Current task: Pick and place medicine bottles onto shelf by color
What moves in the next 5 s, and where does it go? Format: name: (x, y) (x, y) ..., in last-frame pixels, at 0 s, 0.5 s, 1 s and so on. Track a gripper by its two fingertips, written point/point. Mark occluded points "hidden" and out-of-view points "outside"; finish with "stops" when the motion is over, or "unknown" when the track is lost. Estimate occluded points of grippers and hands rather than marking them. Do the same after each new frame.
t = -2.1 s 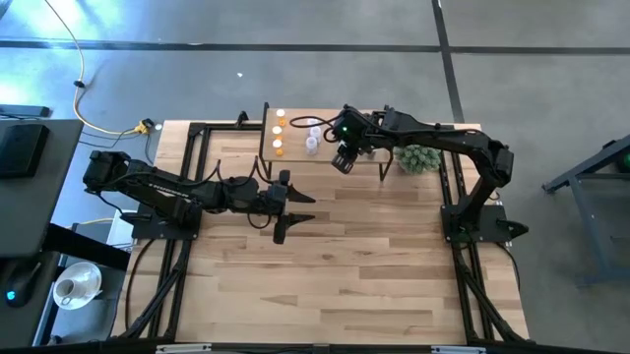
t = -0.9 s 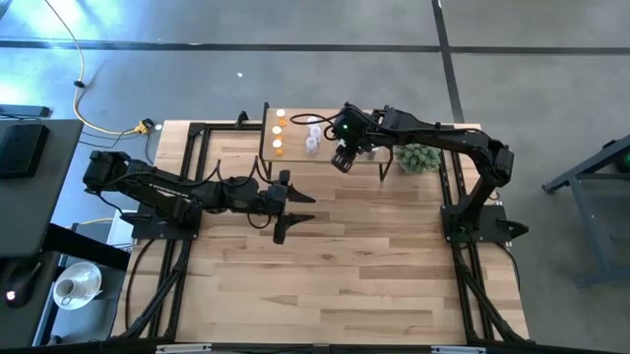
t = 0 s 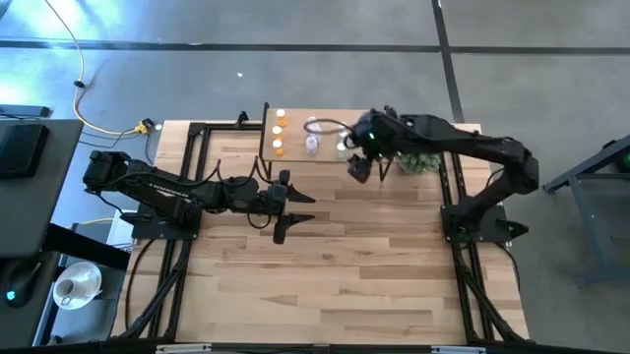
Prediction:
robot's left gripper: (316, 202)/(315, 216) (316, 202)/(315, 216) (313, 215)/(310, 229) (310, 229)/(304, 242) (306, 222)/(301, 236) (269, 216)/(261, 229) (252, 218)/(244, 230) (243, 217)/(235, 230) (247, 210)/(241, 223) (248, 204)/(244, 217) (248, 204)/(244, 217)
robot's right gripper: (347, 159)/(356, 145) (359, 181)/(367, 164) (392, 207)/(394, 191) (395, 223)/(395, 208) (394, 223)/(393, 206) (402, 216)/(402, 199) (403, 218)/(402, 201) (398, 224)/(397, 207) stops

